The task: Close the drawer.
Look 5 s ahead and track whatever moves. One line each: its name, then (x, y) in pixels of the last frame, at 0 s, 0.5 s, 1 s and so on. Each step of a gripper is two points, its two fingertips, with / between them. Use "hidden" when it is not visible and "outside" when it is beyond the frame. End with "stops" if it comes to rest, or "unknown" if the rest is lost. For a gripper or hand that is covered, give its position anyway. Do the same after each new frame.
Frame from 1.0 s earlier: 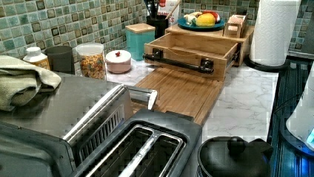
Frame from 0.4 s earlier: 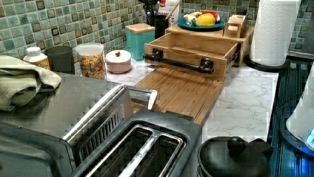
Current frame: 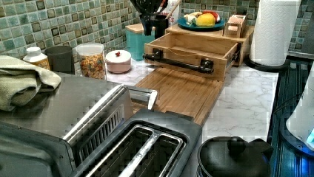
wooden drawer with black handle: (191, 55) (191, 55) (191, 55) (191, 55) (191, 55) (191, 54) (195, 51) (203, 45) (207, 42) stops
black robot gripper: (147, 36)/(149, 35) (152, 53)/(155, 53) (163, 71)/(165, 70) (169, 73)/(172, 72) (172, 71)/(175, 70) (172, 71)/(175, 70) (176, 68)/(179, 67) (186, 60)/(189, 59) (193, 55)/(195, 54) stops

